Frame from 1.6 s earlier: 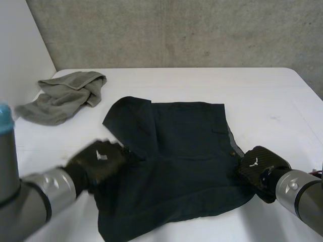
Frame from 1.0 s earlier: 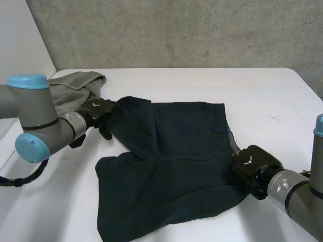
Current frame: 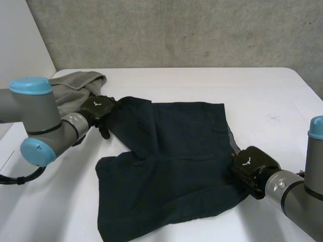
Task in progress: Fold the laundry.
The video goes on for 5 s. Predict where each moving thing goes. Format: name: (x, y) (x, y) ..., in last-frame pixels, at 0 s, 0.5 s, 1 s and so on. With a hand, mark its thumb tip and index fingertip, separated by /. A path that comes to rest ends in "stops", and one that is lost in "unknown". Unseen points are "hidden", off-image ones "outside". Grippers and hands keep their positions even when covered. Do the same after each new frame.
left robot hand: (107, 138)/(120, 104) (103, 144)/(113, 114) (101, 145)/(112, 117) (110, 131)/(127, 106) (117, 143)/(129, 127) (117, 145)/(129, 129) (115, 141)/(125, 127) (105, 144)/(114, 131) (101, 170)/(109, 155) (111, 200)/(120, 182) (122, 230)/(131, 209)
right robot hand: (237, 181)/(229, 166) (237, 182)/(229, 167) (237, 183)/(230, 168) (237, 183)/(230, 168) (237, 183)/(230, 168) (237, 183)/(230, 169) (237, 183)/(230, 170) (237, 184)/(229, 171) (236, 183)/(228, 169) (237, 175)/(228, 161) (237, 168)/(229, 153)

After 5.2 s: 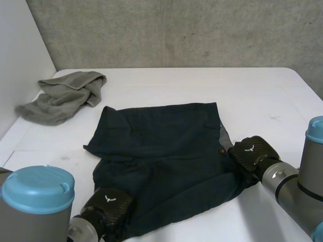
dark green shorts: (165, 163) (174, 187) (174, 172) (172, 170) (183, 181) (187, 150) (187, 149) (183, 149) (235, 155) (217, 159) (199, 164)
left robot hand: (123, 234)/(132, 212) (103, 234)/(113, 214) (110, 165)/(121, 150) (110, 165)/(121, 150) (112, 196)/(125, 179) (125, 112)/(132, 98) (126, 126)/(135, 92) (110, 150)/(118, 122) (101, 146)/(115, 97) (130, 159)/(143, 113) (159, 171)/(171, 128)
right robot hand: (237, 167)/(229, 152) (266, 206)/(256, 195) (262, 190)/(238, 149) (242, 198)/(234, 180) (265, 194)/(255, 179) (240, 124)/(232, 112) (255, 139)/(238, 102) (255, 164)/(246, 147) (310, 144)/(304, 126) (272, 157)/(261, 131) (233, 171)/(219, 136)

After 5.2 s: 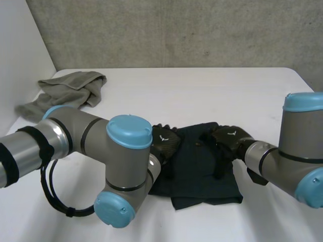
dark green shorts: (192, 165) (190, 165) (189, 164) (188, 163) (185, 153) (198, 138) (266, 110) (298, 108) (303, 111) (308, 114) (308, 114)
left robot hand: (171, 176)/(182, 134) (175, 165)/(192, 118) (179, 153)/(203, 102) (183, 141)/(213, 85) (174, 140)/(207, 88) (167, 139)/(200, 90) (167, 141)/(194, 88) (165, 142)/(191, 91) (164, 144)/(189, 92) (163, 145)/(187, 93) (117, 114)/(131, 65)
right robot hand: (218, 176)/(202, 138) (219, 183)/(205, 142) (219, 189)/(207, 146) (220, 195)/(210, 150) (218, 163)/(208, 133) (231, 131)/(222, 114) (290, 107)/(282, 91) outside outside outside (289, 68)/(281, 19)

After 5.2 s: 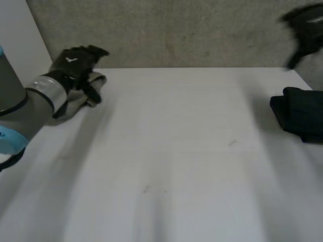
grey towel: (64, 97) (64, 97) (66, 97) (87, 105) (120, 127) (131, 145) (137, 139) (148, 64) (154, 145) (144, 119) (153, 70)
left robot hand: (98, 101)/(108, 53) (41, 112)/(51, 78) (55, 109)/(64, 86) (91, 115)/(99, 97) (126, 133)/(136, 105) (102, 149)/(116, 109) (94, 136)/(101, 120) (59, 23)/(64, 16) (78, 92)/(84, 72) (77, 52)/(85, 25) (63, 27)/(66, 7)
right robot hand: (289, 68)/(281, 19) (215, 162)/(191, 115) (230, 166)/(208, 117) (245, 159)/(225, 109) (238, 155)/(218, 105) (194, 168)/(171, 123) (180, 139)/(171, 121) (227, 53)/(216, 32) (239, 169)/(209, 130) (210, 150)/(196, 125) (232, 73)/(227, 57)

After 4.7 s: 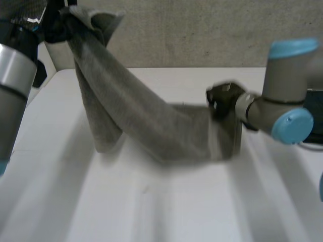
grey towel: (144, 101) (159, 49) (159, 115) (161, 129) (162, 129) (164, 106) (171, 135) (174, 153) (172, 137) (159, 43) (154, 103)
left robot hand: (68, 33)/(73, 8) (60, 23)/(62, 6) (86, 123)/(90, 85) (104, 157)/(116, 120) (105, 151)/(115, 124) (58, 84)/(55, 64) (65, 110)/(61, 93) (75, 130)/(72, 114) (77, 106)/(75, 90) (56, 38)/(49, 22) (65, 114)/(58, 88)
right robot hand: (216, 116)/(209, 101) (243, 44)/(238, 28) (235, 127)/(226, 112) (236, 144)/(226, 129) (241, 148)/(230, 133) (281, 98)/(273, 83) (267, 149)/(254, 128) (254, 193)/(237, 168) (254, 128)/(244, 112) (264, 32)/(259, 20) (257, 121)/(249, 107)

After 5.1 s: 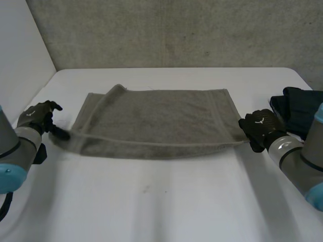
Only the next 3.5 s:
grey towel: (154, 124) (153, 127) (153, 130) (153, 131) (156, 134) (161, 136) (165, 137) (170, 138)
left robot hand: (68, 137)/(62, 109) (64, 156)/(67, 125) (60, 175)/(72, 142) (60, 174)/(71, 146) (60, 165)/(69, 145) (64, 152)/(71, 133) (74, 135)/(81, 107) (84, 118)/(90, 81)
right robot hand: (254, 148)/(245, 134) (256, 149)/(247, 135) (258, 150)/(249, 136) (258, 152)/(249, 138) (260, 161)/(249, 146) (263, 158)/(250, 139) (265, 134)/(256, 105) (266, 111)/(261, 71)

